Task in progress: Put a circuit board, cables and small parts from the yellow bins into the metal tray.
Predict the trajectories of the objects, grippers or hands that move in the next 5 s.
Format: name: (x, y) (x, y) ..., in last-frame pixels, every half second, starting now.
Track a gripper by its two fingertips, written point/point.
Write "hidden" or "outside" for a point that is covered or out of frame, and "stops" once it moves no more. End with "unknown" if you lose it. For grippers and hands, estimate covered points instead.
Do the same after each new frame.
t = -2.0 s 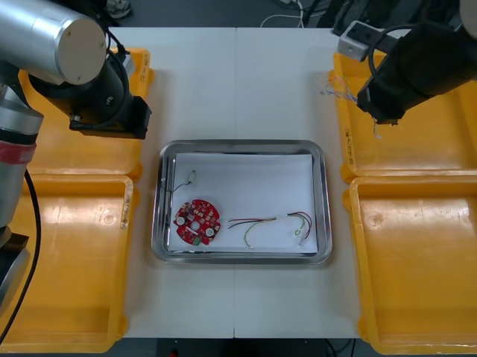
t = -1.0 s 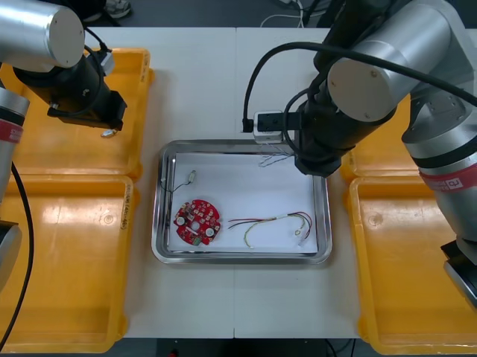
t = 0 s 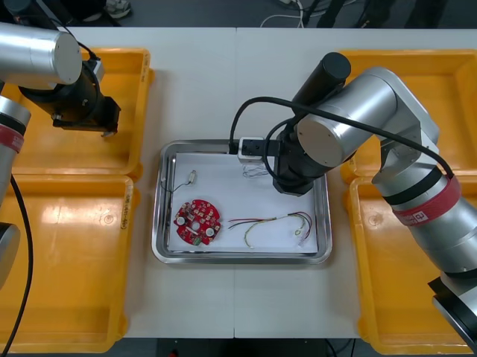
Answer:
robot's left gripper: (114, 128)/(92, 127) (116, 132)/(95, 131) (119, 135)/(98, 133) (121, 134)/(99, 133) (123, 131)/(102, 130) (121, 134)/(105, 132) (115, 133)/(111, 133) (113, 136)/(108, 136) (103, 125)/(98, 124) (119, 123)/(114, 121) (168, 141)/(163, 140)
robot's right gripper: (279, 173)/(279, 172) (278, 174)/(278, 173) (277, 185)/(279, 162) (296, 194)/(297, 172) (308, 165)/(318, 143) (334, 146)/(350, 128) (371, 132)/(395, 122) (421, 142)/(448, 137) (456, 161)/outside (460, 181)/outside (463, 201)/outside

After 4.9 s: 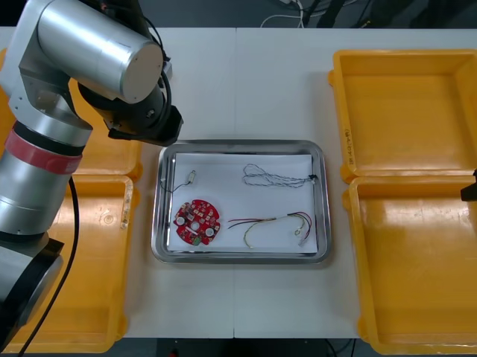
robot's left gripper: (159, 137)/(154, 136) (199, 157)/(195, 156) (212, 169)/(208, 167) (216, 172)/(203, 169) (221, 173)/(200, 167) (216, 173)/(193, 166) (173, 152)/(148, 146) (118, 148)/(92, 145) (74, 169)/(46, 169) (35, 197)/(6, 193) (13, 219)/outside
robot's right gripper: (462, 197)/outside (469, 209)/outside (462, 211)/outside (456, 212)/outside (458, 212)/outside (457, 208)/outside (455, 197)/outside stops

